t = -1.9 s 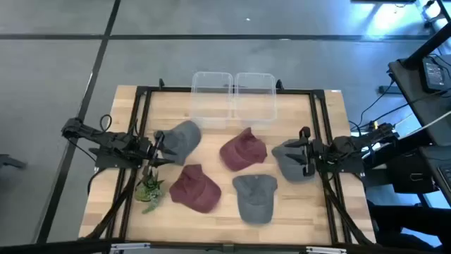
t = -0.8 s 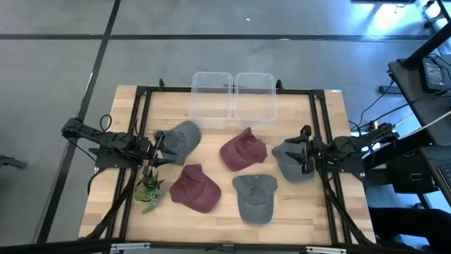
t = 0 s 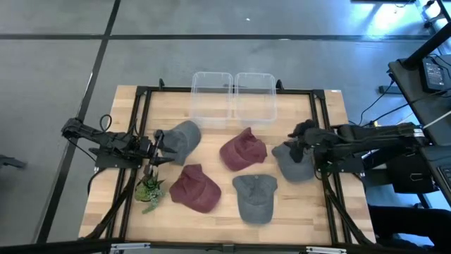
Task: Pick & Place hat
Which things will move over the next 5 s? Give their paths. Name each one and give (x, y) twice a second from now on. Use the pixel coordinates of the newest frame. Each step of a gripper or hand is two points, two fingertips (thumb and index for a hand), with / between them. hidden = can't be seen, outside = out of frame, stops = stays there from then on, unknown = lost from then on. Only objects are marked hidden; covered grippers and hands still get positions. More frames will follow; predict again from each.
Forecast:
gray baseball cap: (294, 160) (294, 160) (294, 160) (294, 158) (293, 155) (293, 153) (279, 121) (263, 98) (254, 88) stops
robot's right gripper: (283, 144)/(287, 137) (290, 143)/(291, 135) (290, 147)/(290, 139) (290, 147)/(290, 144) (292, 144)/(292, 143) (298, 138)/(298, 137) (293, 106)/(293, 106) (270, 78)/(270, 77) (260, 73)/(260, 73) (257, 79)/(258, 77) (259, 79)/(260, 73)

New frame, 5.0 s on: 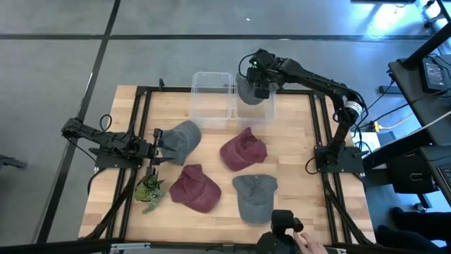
gray baseball cap: (252, 87) (255, 89) (252, 103) stops
human hand: (297, 246)/(293, 232) (302, 247)/(299, 234) (304, 253)/(302, 246) outside outside outside outside outside outside outside outside
robot's right gripper: (259, 79)/(260, 73) (260, 71)/(261, 63) (260, 70)/(262, 62) (259, 100)/(261, 92) (260, 141)/(260, 133) (272, 156)/(273, 148) (272, 157)/(273, 149) (265, 138)/(267, 130) (252, 111)/(256, 104) (242, 112)/(248, 103) (240, 113)/(247, 104)

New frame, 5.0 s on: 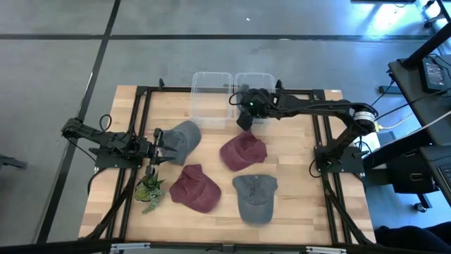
gray baseball cap: (252, 104) (252, 106) (253, 98) (252, 94) stops
human hand: outside outside outside (290, 250)/(285, 241) (289, 248)/(284, 237) (289, 246)/(281, 230) outside outside outside outside outside
robot's left gripper: (177, 152)/(176, 158) (177, 152)/(176, 158) (177, 152)/(176, 158) (177, 152)/(176, 158) (178, 150)/(177, 156) (178, 150)/(177, 156) (178, 150)/(177, 156) (177, 151)/(176, 157) (177, 139)/(178, 148) (177, 135)/(178, 146) (171, 128)/(175, 138)
robot's right gripper: (240, 113)/(247, 104) (247, 109)/(248, 107) (255, 88)/(255, 88) (253, 82)/(253, 82) (252, 83)/(251, 82) (255, 79)/(254, 76) (255, 79)/(254, 68) (258, 106)/(259, 94) (265, 130)/(268, 119) (273, 145)/(276, 134) (274, 141)/(279, 131)

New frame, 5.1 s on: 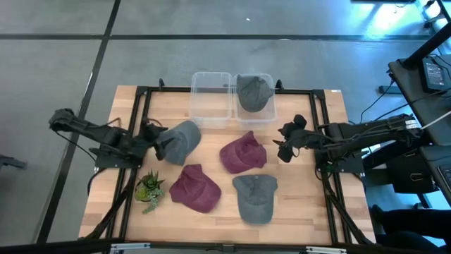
gray baseball cap: (178, 142) (178, 142) (185, 142) (203, 142) (220, 142) (232, 142) (236, 142) (238, 137) (245, 135) (251, 147) (240, 150)
robot's left gripper: (169, 129)/(174, 139) (163, 129)/(170, 136) (167, 135)/(169, 136) (178, 123)/(178, 123) (206, 121)/(206, 121) (232, 137)/(232, 137) (236, 138)/(236, 138) (236, 137)/(236, 139) (224, 132)/(223, 140) (221, 133)/(220, 141) (227, 141)/(225, 149)
robot's right gripper: (273, 141)/(278, 131) (271, 139)/(275, 128) (272, 139)/(275, 128) (271, 139)/(274, 128) (257, 139)/(258, 127) (250, 143)/(251, 133) (247, 147)/(247, 141) (248, 144)/(248, 144) (262, 142)/(262, 142) (282, 155)/(281, 155) (265, 157)/(265, 157)

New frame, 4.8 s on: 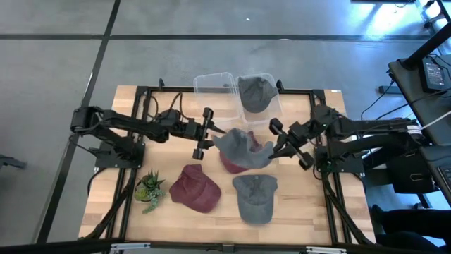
gray baseball cap: (242, 150) (237, 152) (235, 150) (233, 148) (230, 148) (229, 148) (233, 147) (235, 142) stops
robot's left gripper: (228, 134)/(226, 142) (227, 143)/(223, 151) (227, 143)/(223, 151) (226, 145)/(222, 153) (223, 152)/(219, 159) (221, 155)/(221, 156) (224, 157)/(223, 158) (227, 151)/(226, 151) stops
robot's right gripper: (269, 157)/(268, 156) (266, 156)/(265, 156) (266, 155)/(265, 154) (258, 155)/(257, 155) (257, 148)/(256, 147) (257, 149)/(255, 146) (265, 134)/(264, 122) (252, 128)/(251, 116) (236, 128)/(233, 116) (231, 139)/(229, 127) (234, 133)/(234, 132)

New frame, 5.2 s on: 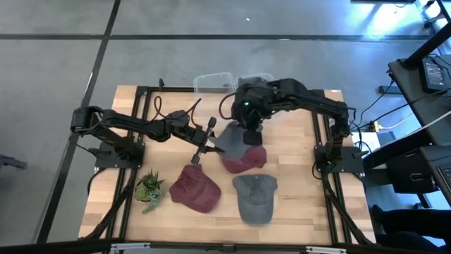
gray baseball cap: (235, 140) (246, 118) (264, 89) (263, 90) (259, 101) stops
robot's left gripper: (227, 148)/(225, 152) (220, 135)/(217, 144) (215, 137)/(212, 146) (214, 139)/(211, 148) (213, 140)/(210, 149) (212, 141)/(209, 150) (212, 141)/(209, 150) (212, 141)/(209, 150) (212, 142)/(209, 150) (211, 144)/(208, 152) (208, 156)/(204, 164)
robot's right gripper: (239, 125)/(239, 124) (258, 100)/(258, 99) (269, 75)/(270, 74) (267, 78)/(267, 77) (259, 88)/(260, 87) (262, 92)/(263, 90) (264, 92)/(268, 87) (263, 92)/(271, 82) (259, 88)/(267, 78) (256, 127)/(261, 115) (263, 142)/(268, 130)

